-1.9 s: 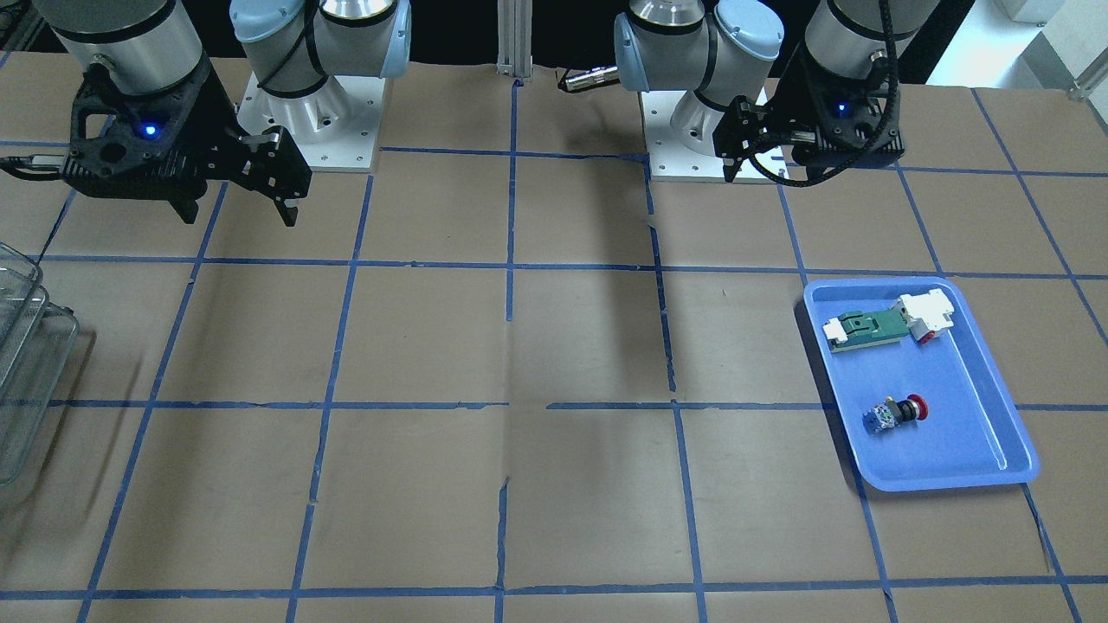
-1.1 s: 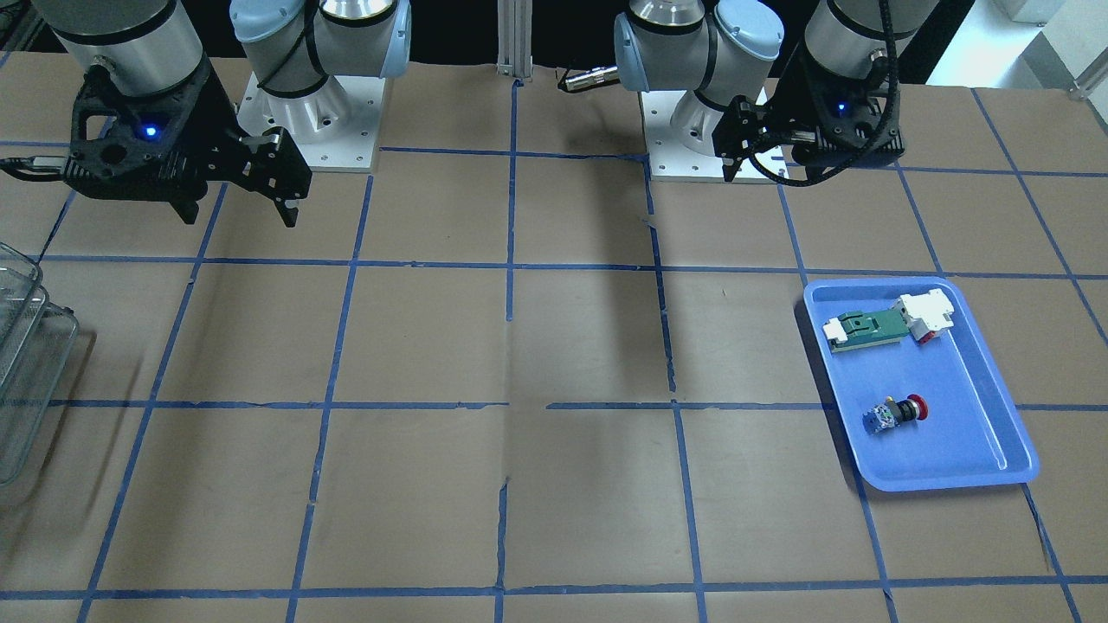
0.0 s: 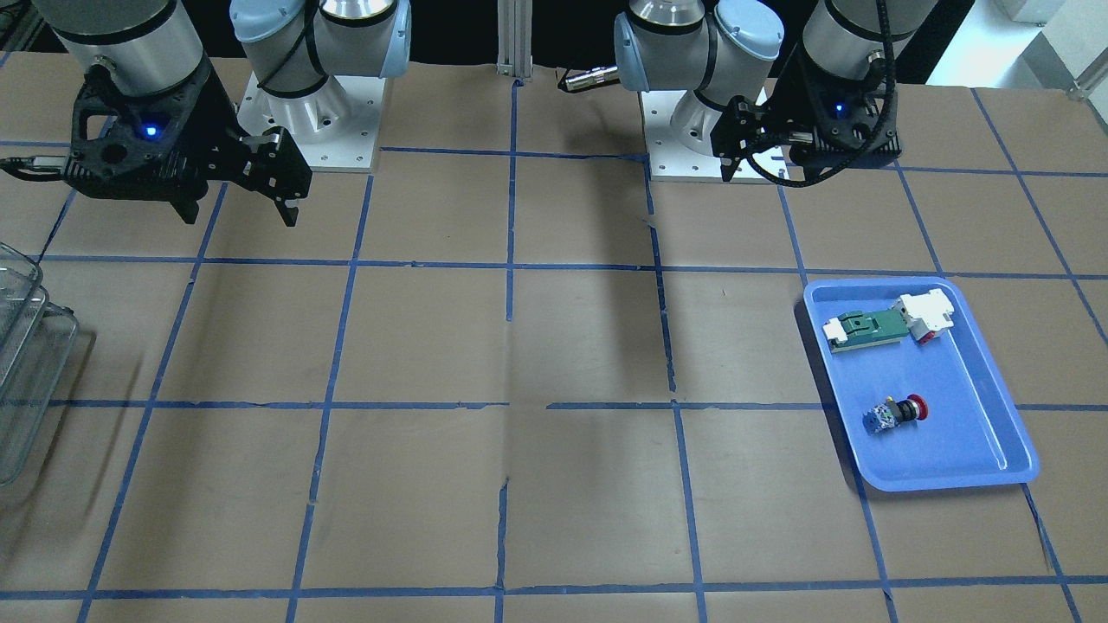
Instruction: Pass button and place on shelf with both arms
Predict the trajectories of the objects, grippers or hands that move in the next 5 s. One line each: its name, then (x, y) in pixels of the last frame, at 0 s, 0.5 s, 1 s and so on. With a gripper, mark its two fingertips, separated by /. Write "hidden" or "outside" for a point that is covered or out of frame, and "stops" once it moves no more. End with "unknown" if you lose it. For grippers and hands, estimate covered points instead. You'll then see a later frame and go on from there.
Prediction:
robot's left gripper: (803, 179)/(728, 178) (819, 200)/(743, 201) (887, 229)/(827, 253) (952, 267)/(938, 320) (969, 323)/(983, 384) (949, 359)/(974, 419) (922, 377)/(950, 436) (907, 385)/(934, 443) (910, 383)/(936, 440) (903, 375)/(928, 431) (891, 375)/(909, 419)

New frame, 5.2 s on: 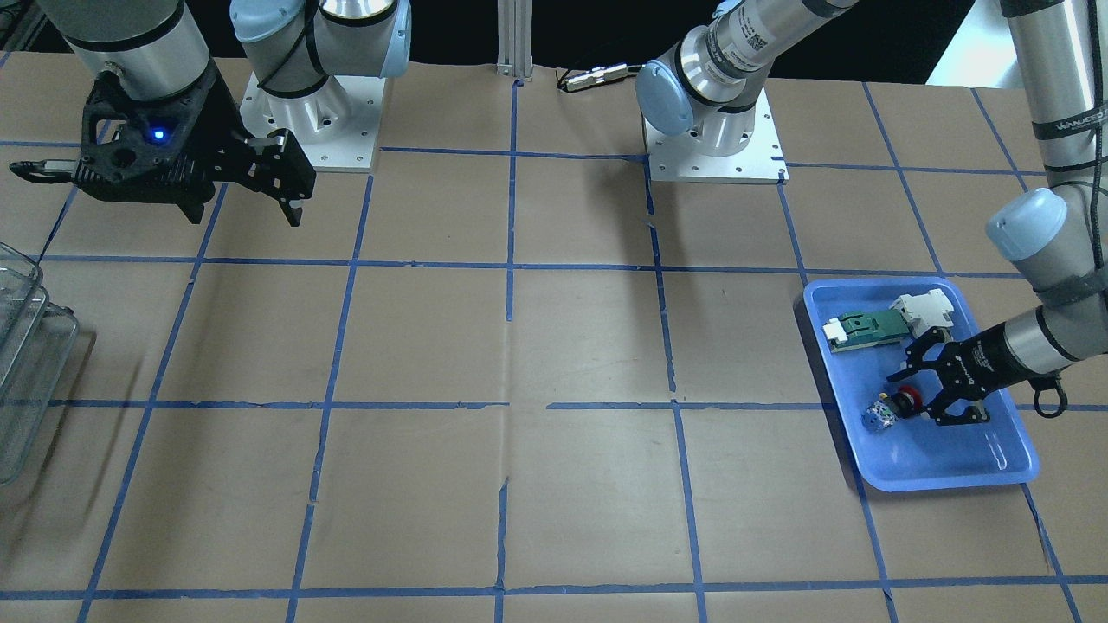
red push button: (893, 408) (905, 408) (909, 406) (820, 381) (706, 345) (615, 306) (546, 269) (476, 231) (464, 221) (460, 215) (457, 209)
robot's left gripper: (891, 378)/(907, 416) (900, 389)/(911, 412) (917, 393)/(927, 418) (860, 380)/(862, 407) (702, 336)/(695, 363) (581, 277)/(572, 304) (527, 247)/(516, 273) (499, 228)/(486, 254) (493, 216)/(480, 242) stops
robot's right gripper: (293, 219)/(203, 215) (293, 219)/(203, 215) (292, 219)/(203, 216) (306, 216)/(217, 224) (309, 201)/(220, 234) (329, 180)/(264, 241) (338, 146)/(313, 218) (358, 141)/(354, 207) (392, 138)/(384, 205) (428, 165)/(417, 236) (439, 174)/(427, 245)

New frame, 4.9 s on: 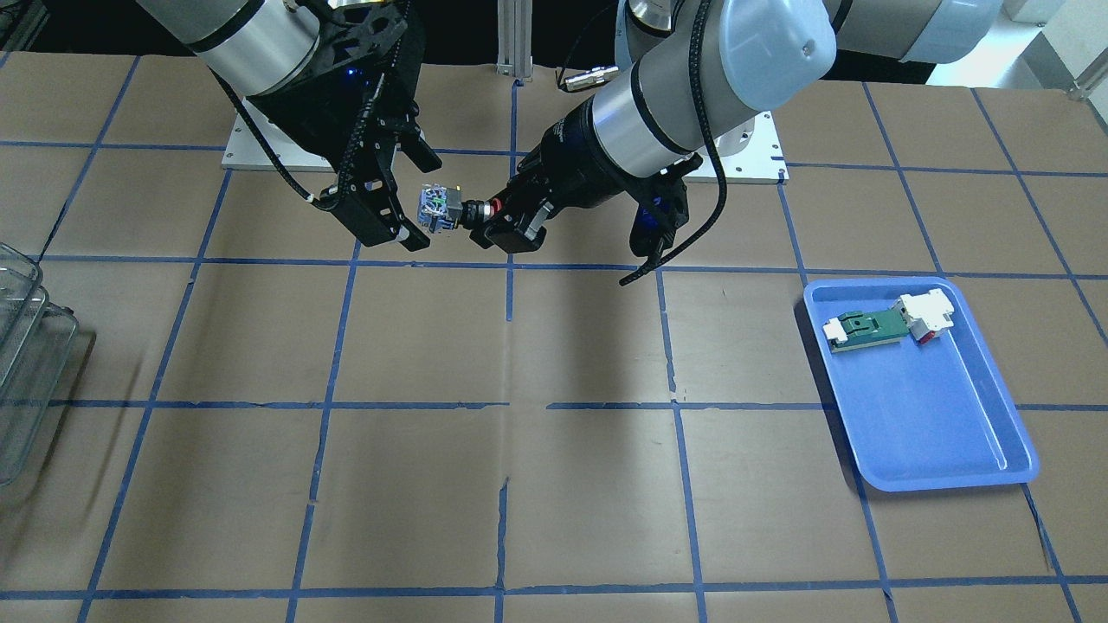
red push button: (457, 209) (456, 205) (456, 200) (455, 196) (414, 217) (360, 241) (124, 296) (41, 313) hidden hidden hidden
robot's left gripper: (491, 214)/(478, 240) (487, 208)/(475, 234) (486, 206)/(474, 232) (490, 200)/(476, 229) (534, 194)/(504, 248) (752, 270)/(708, 315) (848, 251)/(780, 280) (846, 227)/(768, 242) (842, 225)/(761, 228) (830, 220)/(752, 222) (818, 212)/(742, 213)
robot's right gripper: (437, 173)/(425, 245) (449, 173)/(441, 240) (446, 192)/(442, 226) (445, 193)/(442, 224) (438, 199)/(434, 230) (344, 234)/(333, 266) (127, 281)/(106, 313) outside outside outside outside

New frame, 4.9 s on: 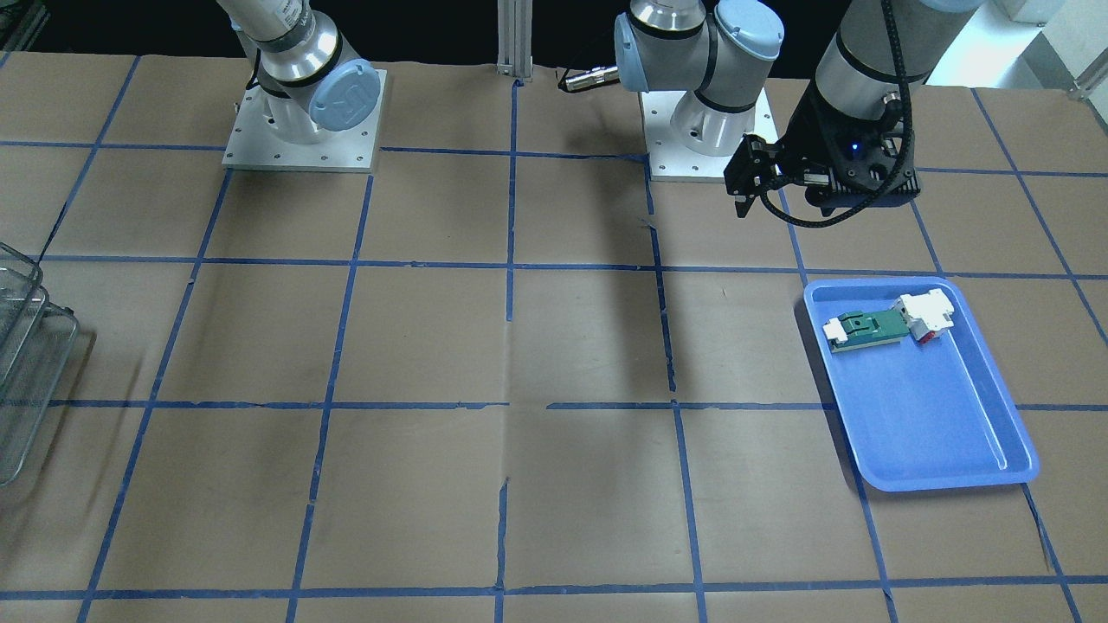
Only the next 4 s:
robot's left gripper: (819, 211)/(742, 212) (822, 209)/(745, 210) (824, 209)/(746, 209) (819, 207)/(741, 197) (808, 204)/(731, 194) stops
robot's right gripper: outside outside (96, 250)/(20, 318) (320, 213)/(245, 268) (303, 198)/(206, 221) (305, 229)/(211, 244) (289, 241)/(197, 245) (274, 242)/(181, 240) (275, 241)/(182, 239)

